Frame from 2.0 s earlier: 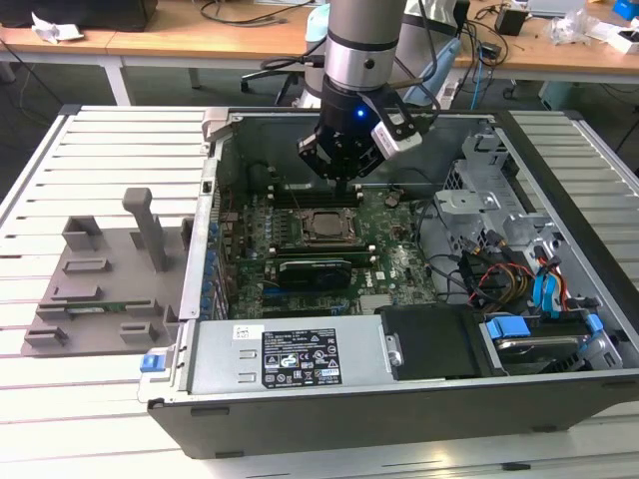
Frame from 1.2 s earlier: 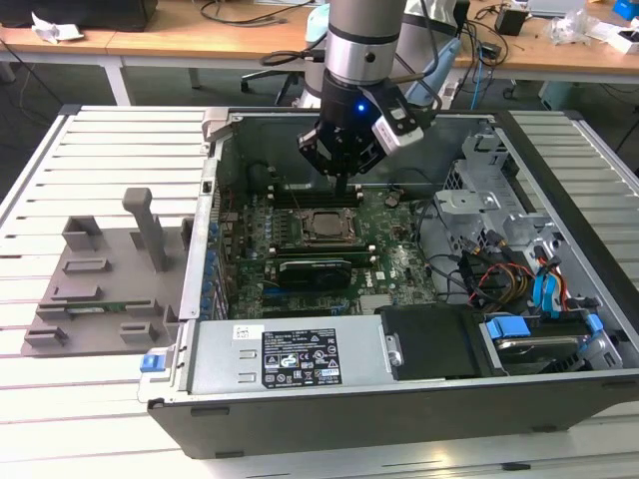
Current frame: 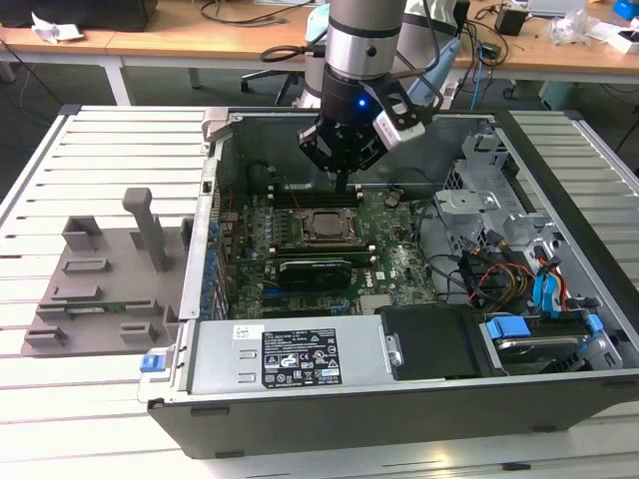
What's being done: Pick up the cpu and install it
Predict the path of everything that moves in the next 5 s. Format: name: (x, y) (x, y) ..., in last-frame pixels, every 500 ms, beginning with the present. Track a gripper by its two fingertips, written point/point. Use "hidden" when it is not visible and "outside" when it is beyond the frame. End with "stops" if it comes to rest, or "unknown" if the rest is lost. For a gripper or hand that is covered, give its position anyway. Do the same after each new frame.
gripper: (338, 192)/(338, 192) (338, 192)/(338, 192) (338, 192)/(338, 192) (334, 192)/(333, 192) (326, 192)/(326, 192) (317, 192)/(316, 192) (310, 192)/(310, 192) (304, 192)/(303, 192) (299, 192)/(299, 192) (296, 192)/(296, 192) (294, 192)/(294, 192)

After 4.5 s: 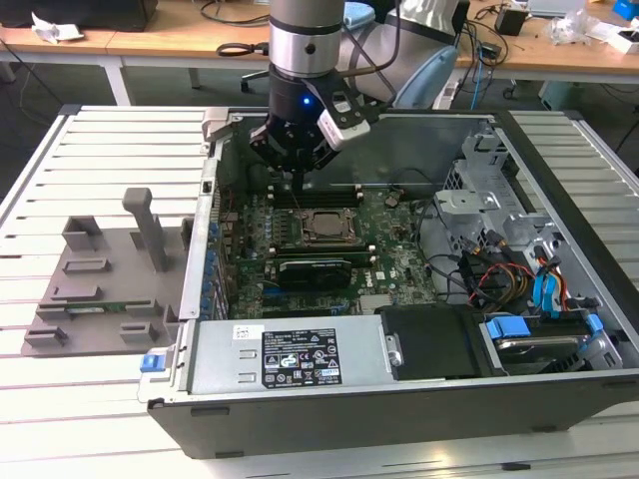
thin metal CPU socket lever: (294, 196) (294, 196) (294, 196) (294, 196) (297, 196) (304, 197) (312, 198) (320, 199) stops
gripper: (296, 192)/(296, 192) (294, 192)/(294, 192) (291, 193)/(291, 193) (287, 194)/(287, 194) (282, 193)/(281, 193) (279, 190)/(279, 190) (301, 187)/(300, 187) (310, 187)/(310, 187) stops

